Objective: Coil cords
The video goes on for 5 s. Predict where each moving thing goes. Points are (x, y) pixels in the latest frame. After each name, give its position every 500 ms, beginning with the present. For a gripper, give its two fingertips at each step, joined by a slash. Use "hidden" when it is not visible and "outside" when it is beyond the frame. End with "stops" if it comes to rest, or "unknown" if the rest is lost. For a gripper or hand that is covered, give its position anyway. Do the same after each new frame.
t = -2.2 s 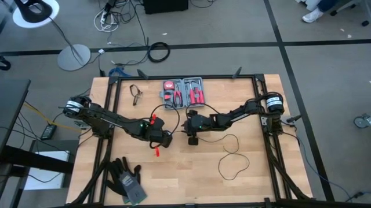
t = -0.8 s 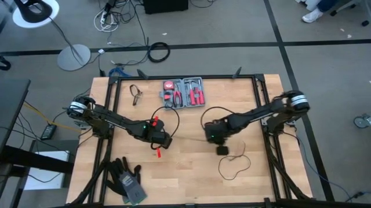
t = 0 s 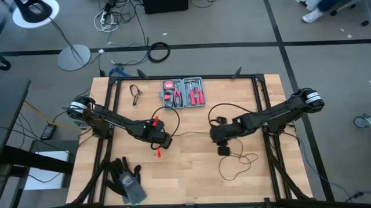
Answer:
robot's right gripper: (214, 142)/(214, 138) (184, 137)/(183, 131) (177, 138)/(177, 134) (180, 137)/(180, 137) (180, 137)/(180, 137) (182, 139)/(182, 139) (216, 147)/(216, 147) (213, 146)/(213, 145) (181, 135)/(181, 130) (178, 133)/(177, 130) (196, 137)/(196, 137)

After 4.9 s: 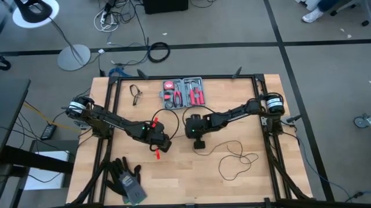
thin black cord: (226, 156) (227, 158) (227, 161) (226, 165) stops
robot's right gripper: (191, 136)/(190, 136) (231, 142)/(231, 142) (218, 152)/(217, 150) (179, 139)/(178, 133) (177, 134)/(177, 130) (181, 135)/(181, 135) (202, 138)/(202, 138) (237, 144)/(237, 144) (204, 146)/(204, 143) (177, 138)/(177, 131) (177, 133)/(177, 132)

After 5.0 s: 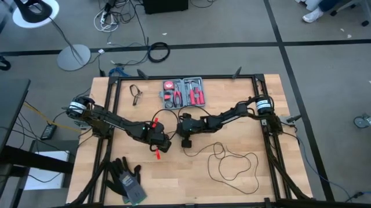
robot's right gripper: (177, 133)/(177, 132) (200, 141)/(200, 141) (228, 146)/(228, 146) (187, 146)/(186, 145) (174, 137)/(174, 132) (174, 136)/(174, 133) (191, 140)/(191, 140) (211, 144)/(211, 144) (180, 141)/(179, 140) (174, 142)/(173, 137) (177, 140)/(177, 140)

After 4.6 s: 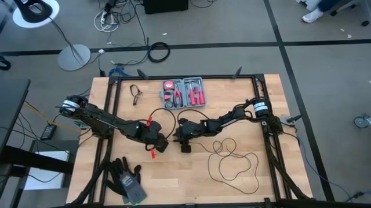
black wire spool: (162, 143) (163, 144) (163, 144) (163, 144) (175, 150) (198, 158) (203, 159) (199, 155) stops
robot's left gripper: (156, 137)/(162, 141) (156, 137)/(162, 141) (157, 137)/(163, 141) (157, 137)/(164, 142) (155, 138)/(161, 143) (156, 138)/(162, 142) (160, 139)/(166, 143) stops
robot's right gripper: (174, 142)/(174, 137) (181, 140)/(181, 140) (175, 137)/(175, 136) (175, 141)/(175, 137) (198, 144)/(198, 144) (229, 136)/(229, 135) (198, 138)/(198, 135) (213, 131)/(214, 127) (215, 145)/(215, 143) (207, 151)/(207, 148) (203, 155)/(202, 152)

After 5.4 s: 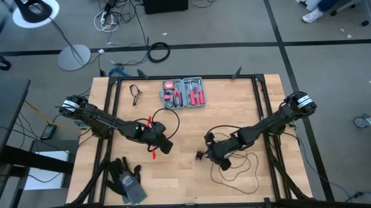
black wire spool: (199, 155) (198, 154) (190, 151) (185, 146) (183, 157) (183, 157) (183, 157) (183, 157) (183, 157) (183, 157) hidden
robot's left gripper: (164, 139)/(169, 143) (165, 139)/(170, 143) (165, 139)/(170, 143) (165, 138)/(171, 142) (166, 140)/(171, 144) (166, 140)/(172, 144) (170, 140)/(175, 145) (175, 144)/(179, 148) (186, 131)/(190, 137) (182, 137)/(186, 144) (180, 145)/(184, 152)
robot's right gripper: (206, 157)/(204, 155) (204, 156)/(203, 153) (195, 155)/(195, 155) (189, 151)/(189, 150) (187, 146)/(186, 144) (197, 127)/(197, 125) (217, 133)/(217, 133) (211, 145)/(211, 145) (209, 145)/(209, 145) stops

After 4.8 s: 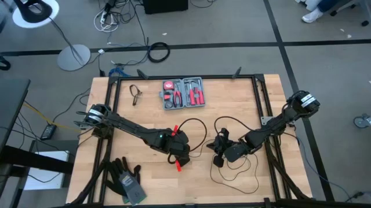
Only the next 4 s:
black wire spool: hidden hidden (183, 158) (177, 156) (171, 154) (170, 150) (171, 148) stops
robot's left gripper: (180, 143)/(184, 150) (180, 147)/(184, 154) (178, 149)/(182, 157) (175, 148)/(179, 156) (168, 144)/(171, 152) (167, 143)/(171, 150) (167, 140)/(172, 146) stops
robot's right gripper: (207, 146)/(207, 145) (207, 146)/(207, 146) (203, 154)/(203, 153) (190, 156)/(190, 154) (187, 156)/(187, 154) (184, 152)/(184, 150) (189, 151)/(189, 149) (200, 151)/(200, 151) (245, 155)/(245, 155)

